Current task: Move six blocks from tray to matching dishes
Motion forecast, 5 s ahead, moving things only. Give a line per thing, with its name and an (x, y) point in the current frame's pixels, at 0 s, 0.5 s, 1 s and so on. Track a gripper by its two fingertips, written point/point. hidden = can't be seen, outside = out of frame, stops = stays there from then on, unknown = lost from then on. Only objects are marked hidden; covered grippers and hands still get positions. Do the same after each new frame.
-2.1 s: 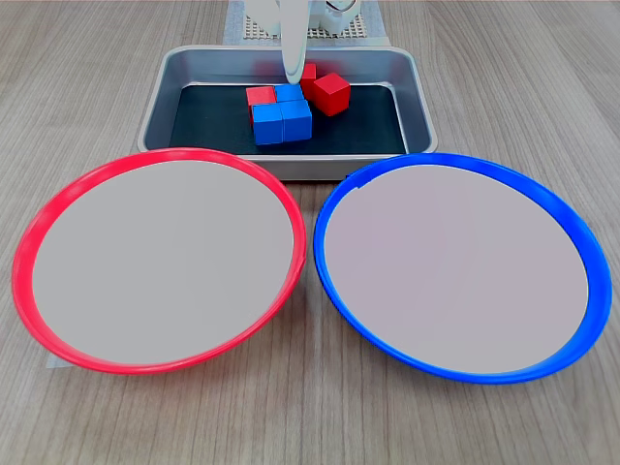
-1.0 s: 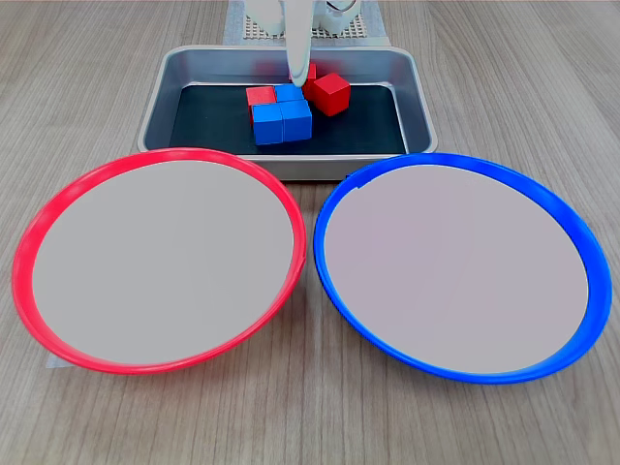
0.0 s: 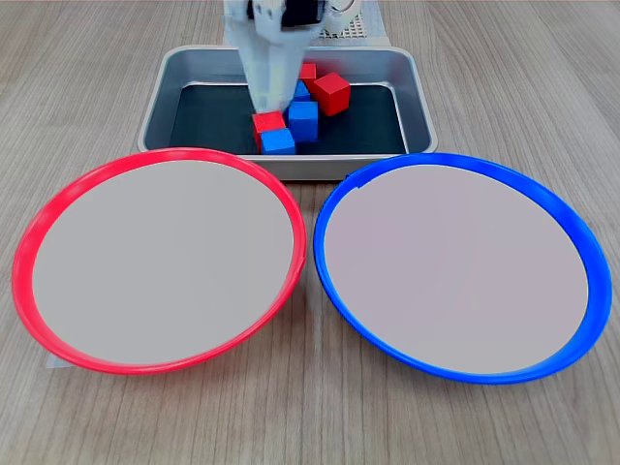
blue cube: (303, 121) (315, 124) (322, 121) (372, 145) (462, 279) (453, 279) (444, 280) (439, 280) (438, 282) (434, 288) (434, 288)
blue cube: (278, 148) (280, 155) (280, 155) (280, 155) (280, 155) (280, 155) (280, 155) (299, 138) (396, 109) (485, 263) (484, 267)
white robot gripper: (262, 111)/(275, 111) (256, 84)/(282, 95) (298, 107)/(349, 122) (354, 121)/(405, 144) (432, 194)/(532, 225) (361, 179)/(445, 198) (291, 163)/(358, 171) (270, 141)/(326, 144) (364, 98)/(416, 106) (409, 175)/(469, 183) (346, 152)/(387, 166)

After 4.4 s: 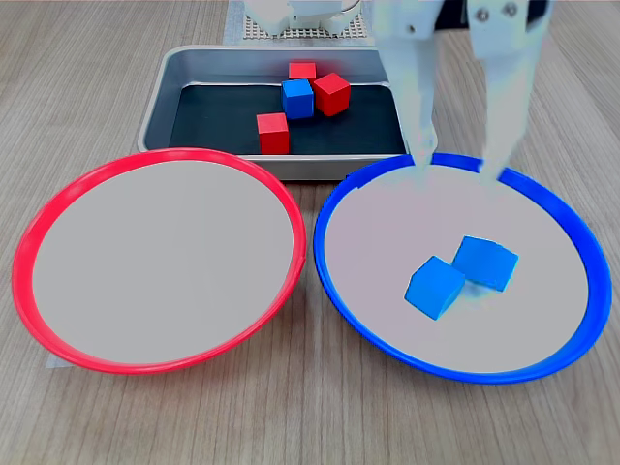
blue cube: (485, 263) (484, 266) (483, 269) (482, 271) (482, 271) (482, 271) (482, 271) (482, 271) (482, 271) (486, 275) (490, 281)
blue cube: (297, 99) (297, 99) (297, 99) (297, 99) (297, 99) (297, 99) (297, 99) (297, 99) (338, 129) (413, 201) (437, 246)
red cube: (273, 135) (273, 134) (272, 132) (268, 119) (182, 188) (141, 287) stops
white robot gripper: (421, 180)/(485, 186) (359, 157)/(404, 170) (296, 133)/(322, 153) (252, 108)/(264, 135) (179, 181)/(164, 206) (183, 126)/(176, 139) (265, 72)/(286, 98) (281, 89)/(306, 111) (328, 115)/(347, 138) (375, 138)/(409, 162) (332, 100)/(374, 117)

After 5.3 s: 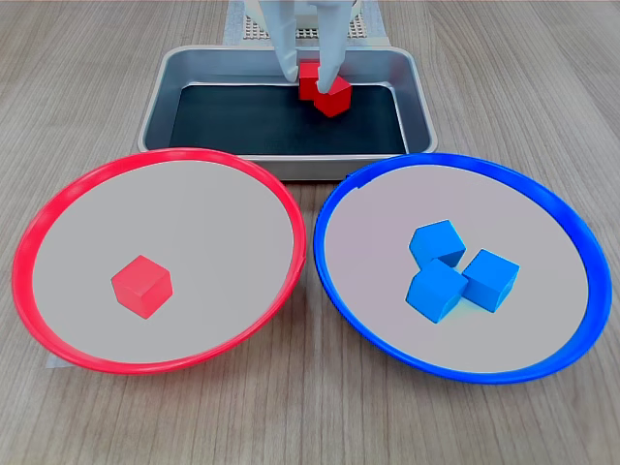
red cube: (332, 95) (331, 97) (334, 100) (331, 106) (325, 114) (312, 119) (278, 153) (199, 283) (181, 284) stops
red cube: (312, 80) (319, 78) (333, 80) (338, 80) (339, 81) (340, 81) (340, 81) (340, 81) (340, 81) (336, 83) (299, 128)
white robot gripper: (292, 81)/(323, 93) (305, 95)/(347, 108) (315, 99)/(357, 113) (319, 100)/(356, 115) (311, 107)/(356, 122) (296, 110)/(333, 129) (258, 122)/(269, 146) (183, 162)/(177, 178) (273, 88)/(304, 93) (307, 83)/(358, 91) (280, 108)/(318, 118)

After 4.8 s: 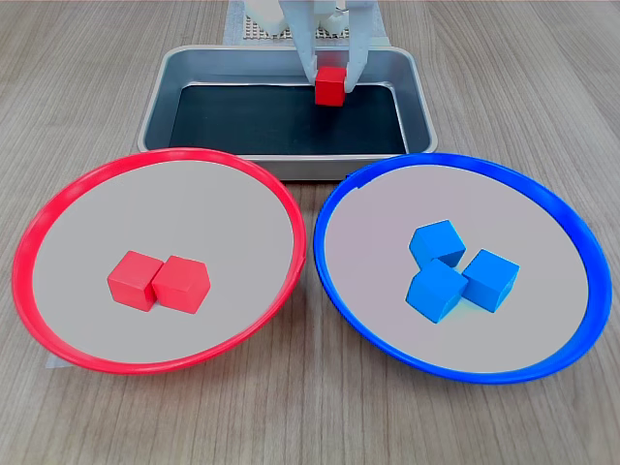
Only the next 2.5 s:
red cube: (330, 86) (252, 190) (204, 251) stops
white robot gripper: (314, 83)/(348, 92) (229, 145)/(273, 157) (219, 133)/(249, 138) (282, 68)/(280, 59) (283, 80)/(278, 71) (281, 81)/(275, 73)

